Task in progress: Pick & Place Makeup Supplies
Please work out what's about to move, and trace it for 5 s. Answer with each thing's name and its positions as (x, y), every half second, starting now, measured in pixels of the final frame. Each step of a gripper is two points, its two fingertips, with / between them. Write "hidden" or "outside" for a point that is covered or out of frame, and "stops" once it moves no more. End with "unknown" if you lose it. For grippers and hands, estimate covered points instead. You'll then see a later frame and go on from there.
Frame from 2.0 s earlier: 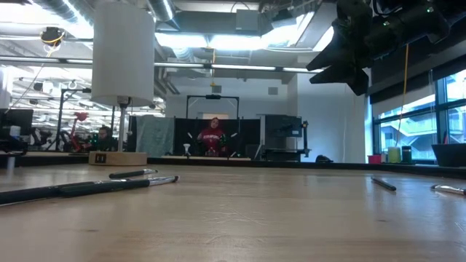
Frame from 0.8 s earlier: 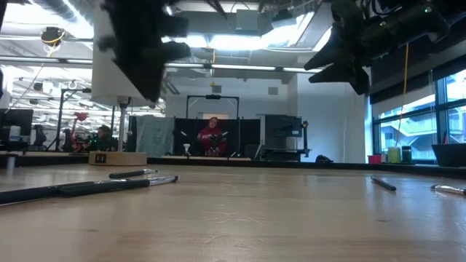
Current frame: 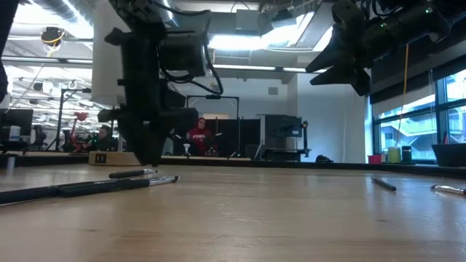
small black makeup brush: (133, 174) (130, 173) (105, 120) hidden hidden hidden hidden hidden hidden hidden hidden
robot's left gripper: (147, 163)/(156, 165) (141, 178)/(144, 179) (133, 129)/(135, 129) (61, 50)/(62, 49) (39, 5)/(38, 3) outside outside outside outside outside outside
robot's right gripper: (305, 72)/(310, 83) (307, 75)/(312, 86) (309, 79)/(314, 90) (309, 79)/(314, 90) (309, 79)/(314, 90) (309, 79)/(314, 90) (309, 79)/(314, 90) (301, 83)/(305, 94) stops

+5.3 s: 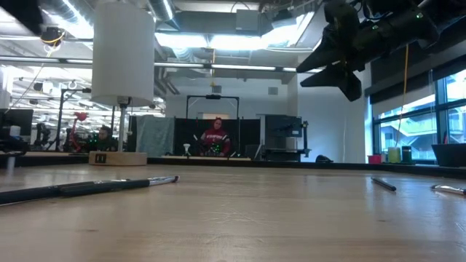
thick black makeup brush: (55, 191) (55, 191) (42, 194) hidden hidden hidden hidden hidden hidden hidden hidden
robot's left gripper: (41, 37)/(42, 28) (91, 144)/(100, 145) (95, 178)/(105, 183) (52, 190)/(52, 192) (50, 76)/(52, 76) outside outside outside outside outside (4, 37)/(13, 31)

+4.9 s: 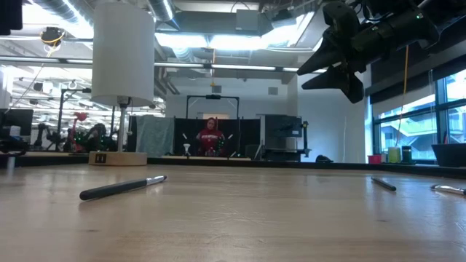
round-tipped black makeup brush: (124, 188) (124, 188) (124, 188) (131, 186) (144, 183) (156, 180) (210, 177) (221, 176) hidden hidden hidden
robot's left gripper: (9, 37)/(19, 32) (15, 32)/(23, 18) (138, 138)/(148, 140) (148, 178)/(160, 182) (149, 190)/(153, 192) (183, 186)/(184, 187) (233, 180)/(234, 181) (248, 178)/(250, 178) (191, 141)/(192, 142) (105, 63)/(107, 63) outside
robot's right gripper: (297, 75)/(302, 88) (297, 75)/(302, 88) (297, 75)/(302, 87) (299, 78)/(303, 90) (304, 68)/(306, 82) (318, 45)/(321, 58) (319, 68)/(326, 75) (313, 92)/(321, 97) (303, 77)/(309, 86) (303, 72)/(308, 82) (303, 69)/(308, 80)

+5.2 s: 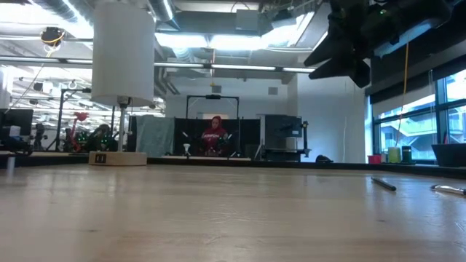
robot's left gripper: outside outside outside outside outside (64, 26)/(70, 20) (232, 84)/(242, 80) (219, 139)/(228, 142) (188, 139)/(195, 144) (190, 140)/(197, 145) (179, 136)/(185, 142)
robot's right gripper: (304, 66)/(309, 78) (304, 66)/(309, 77) (304, 66)/(309, 77) (304, 66)/(309, 78) (304, 64)/(309, 77) (336, 105)/(345, 114) (355, 110)/(365, 116) (368, 143)/(383, 147) (378, 168)/(394, 170) (366, 171)/(386, 174) (385, 199)/(398, 199)

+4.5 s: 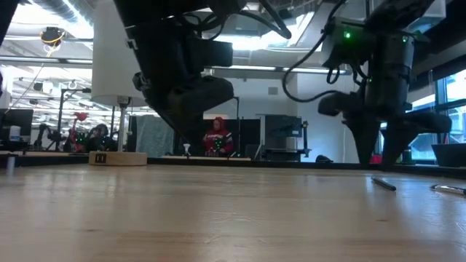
thin black makeup brush: (384, 183) (387, 183) (398, 183) (268, 178) hidden hidden hidden hidden hidden (124, 254) (137, 261)
robot's left gripper: (190, 140)/(197, 145) (179, 136)/(185, 142) (181, 128)/(187, 134) (148, 111)/(154, 116) (144, 46)/(150, 44) (82, 166)/(64, 168) (63, 245)/outside (35, 123)/outside outside outside outside
robot's right gripper: (366, 171)/(386, 174) (385, 199)/(398, 199) (362, 194)/(364, 194) (246, 112)/(246, 112) (250, 96)/(250, 97) (307, 37)/(307, 38) (307, 36)/(307, 36) (306, 32)/(306, 33) (305, 32)/(305, 32) (295, 32)/(295, 32) (253, 62)/(253, 63)

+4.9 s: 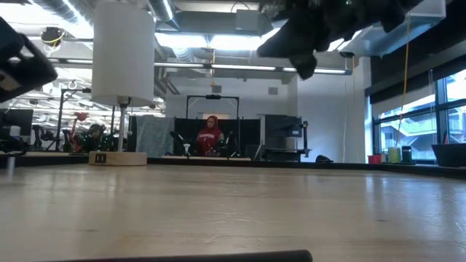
thin black makeup brush: (138, 261) (128, 258) (134, 260) (135, 261) (135, 261) (135, 261) (135, 261) (135, 261) (147, 240) (194, 207) (213, 198)
robot's left gripper: outside outside outside (12, 109)/outside (84, 74)/(77, 64) (88, 100)/(82, 87) (109, 109)/(104, 106) (105, 119)/(99, 117) (101, 124)/(94, 123) (100, 126)/(92, 125) (91, 124)/(85, 121)
robot's right gripper: (256, 56)/(256, 56) (227, 85)/(225, 87) (108, 123)/(103, 124) (36, 96)/(46, 100) (83, 122)/(97, 130) (81, 116)/(99, 125) (65, 138)/(84, 147) (48, 234)/(73, 229) outside (33, 241)/(48, 227) (158, 175)/(170, 176)

